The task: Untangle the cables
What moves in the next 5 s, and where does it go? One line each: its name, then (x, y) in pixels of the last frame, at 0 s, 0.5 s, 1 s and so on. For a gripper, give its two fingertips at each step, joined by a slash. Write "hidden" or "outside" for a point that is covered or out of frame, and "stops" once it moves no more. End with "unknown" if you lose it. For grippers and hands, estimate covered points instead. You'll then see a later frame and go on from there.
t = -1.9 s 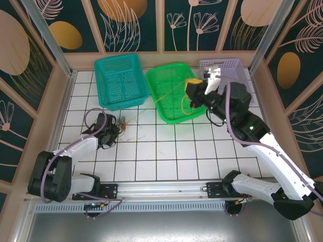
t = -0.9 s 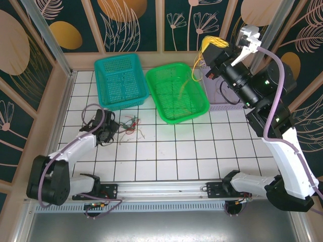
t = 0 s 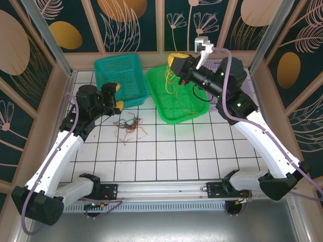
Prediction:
yellow cable: (174, 87) (162, 87) (155, 94) (155, 92) (143, 82) (136, 69) (154, 94) (148, 87) (146, 85) (147, 88) (161, 85)
robot's left gripper: (121, 101)/(118, 87) (147, 103)/(142, 84) (155, 97)/(153, 87) (126, 67)/(126, 67) (121, 15)/(121, 15) (144, 24)/(144, 24) (150, 31)/(150, 31) (153, 39)/(153, 39) (152, 37)/(152, 37) (151, 37)/(152, 37) (117, 47)/(130, 39)
robot's right gripper: (170, 56)/(170, 56) (160, 61)/(160, 61) (151, 66)/(152, 66) (169, 77)/(169, 77) (163, 123)/(169, 120) (159, 89)/(170, 81) (139, 48)/(153, 42) (144, 53)/(155, 48) (147, 57)/(157, 53) (146, 49)/(146, 49) (155, 24)/(155, 24)

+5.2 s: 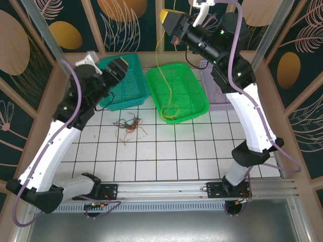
yellow cable: (167, 83) (160, 73) (160, 77) (157, 78) (157, 77) (156, 80) (155, 84) (154, 85) (154, 85) (160, 82) (170, 80)
robot's left gripper: (114, 71)/(123, 62) (140, 108)/(144, 96) (141, 112)/(145, 100) (145, 117)/(147, 105) (150, 120)/(153, 109) (144, 108)/(146, 97) (145, 122)/(148, 108) (148, 118)/(150, 109) (149, 121)/(150, 115) (149, 117)/(149, 117) (133, 126)/(133, 126)
robot's right gripper: (162, 13)/(162, 13) (159, 21)/(159, 21) (157, 21)/(157, 21) (153, 34)/(154, 34) (155, 27)/(155, 27) (154, 34)/(154, 34) (152, 36)/(152, 36) (151, 37)/(151, 37) (151, 37)/(151, 37) (155, 34)/(155, 34) (225, 6)/(226, 6)

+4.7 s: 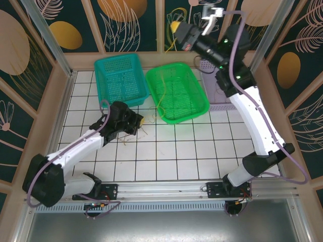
yellow cable: (164, 81) (173, 80) (181, 81) (185, 87) (212, 76) (228, 67) (228, 66) (220, 71) (213, 71) (212, 80) (214, 89)
robot's left gripper: (143, 119)/(143, 119) (128, 129)/(128, 129) (118, 140)/(118, 140) (137, 117)/(137, 117) (180, 82)/(180, 82) (204, 86)/(214, 82) (178, 91)/(188, 86) (167, 98)/(177, 93) (158, 104)/(168, 99) (154, 107)/(164, 102) (153, 108)/(163, 102)
robot's right gripper: (173, 24)/(173, 24) outside outside outside outside outside outside outside outside (260, 3)/(260, 3) (247, 28)/(255, 34)

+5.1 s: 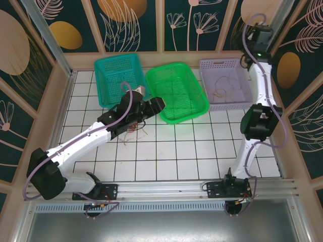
yellow cable: (215, 91) (209, 92) (209, 94) (213, 93) (217, 92) (220, 93) (223, 93) stops
robot's left gripper: (153, 108)/(163, 103) (143, 112)/(153, 106) (138, 112)/(149, 107) (138, 111)/(149, 106) (138, 110)/(149, 105) (139, 109)/(149, 104) (136, 111)/(147, 105) (112, 125)/(122, 114) (115, 130)/(120, 126) (122, 126)/(122, 126) (126, 126)/(126, 126)
robot's right gripper: (237, 36)/(247, 42) (206, 78)/(211, 84) (202, 88)/(205, 93) (202, 88)/(204, 90) (206, 80)/(206, 80) (235, 71)/(235, 71) (226, 75)/(230, 81) (194, 73)/(202, 76) (147, 132)/(155, 132) (140, 120)/(147, 122) (139, 116)/(148, 116)

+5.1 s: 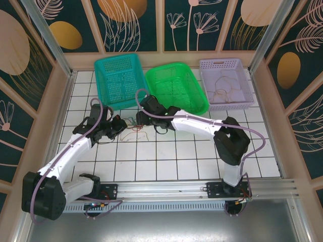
tangle of red, green and orange cables: (133, 127) (137, 125) (140, 123) (140, 123) (120, 123) (144, 130) (145, 130) (146, 131) (147, 131) (147, 131) (147, 135)
robot's left gripper: (126, 126)/(126, 126) (125, 127)/(125, 127) (118, 124)/(118, 124) (109, 126)/(109, 126) (104, 127)/(104, 127) (125, 126)/(125, 126) (129, 127)/(129, 127) (130, 127)/(130, 127) (130, 128)/(130, 128) (122, 132)/(122, 132) (117, 131)/(125, 127)
robot's right gripper: (140, 118)/(149, 117) (157, 115)/(157, 115) (173, 114)/(173, 114) (189, 114)/(189, 114) (213, 108)/(213, 108) (169, 120)/(175, 123) (152, 127)/(158, 131) (160, 134)/(165, 138) (158, 132)/(158, 132) (164, 127)/(164, 127) (163, 131)/(163, 131)

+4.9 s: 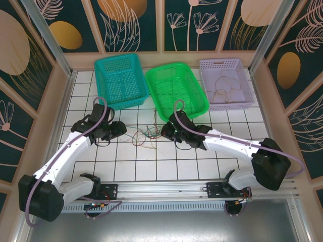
tangle of red, green and orange cables: (147, 135) (146, 137) (143, 138) (144, 134) (145, 132) (141, 133) (135, 136) (139, 132) (141, 132) (136, 131) (136, 130)
robot's left gripper: (116, 133)/(124, 130) (133, 125)/(139, 122) (141, 132)/(148, 130) (144, 127)/(144, 127) (140, 125)/(140, 125) (133, 125)/(133, 125) (130, 131)/(130, 131) (139, 123)/(139, 123) (140, 124)/(140, 124) (134, 122)/(134, 122) (124, 124)/(124, 124)
robot's right gripper: (163, 131)/(163, 131) (160, 129)/(161, 129) (156, 128)/(156, 128) (159, 125)/(159, 126) (162, 126)/(162, 126) (164, 125)/(164, 125) (163, 128)/(164, 129) (153, 128)/(156, 130) (152, 130)/(152, 130) (169, 124)/(169, 124) (180, 121)/(181, 122)

